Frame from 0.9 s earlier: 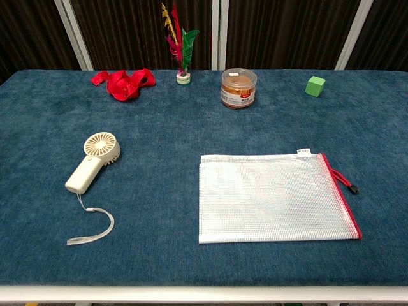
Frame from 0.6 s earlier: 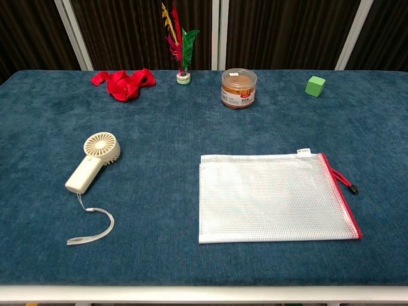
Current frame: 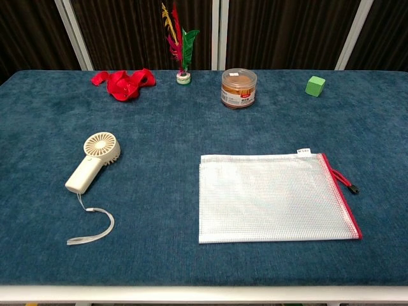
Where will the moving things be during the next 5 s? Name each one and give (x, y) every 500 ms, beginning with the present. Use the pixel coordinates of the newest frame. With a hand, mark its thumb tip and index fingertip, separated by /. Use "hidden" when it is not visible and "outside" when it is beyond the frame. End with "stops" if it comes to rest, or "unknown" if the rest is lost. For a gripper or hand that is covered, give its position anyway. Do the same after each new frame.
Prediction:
black and silver robot hand: outside outside (36, 188)/(71, 155) (57, 192)/(88, 162) (63, 184)/(91, 156) (64, 183)/(93, 157) (65, 183)/(92, 157) (62, 181)/(89, 155) (61, 184)/(89, 157) (63, 187)/(90, 160) (67, 186)/(94, 158)

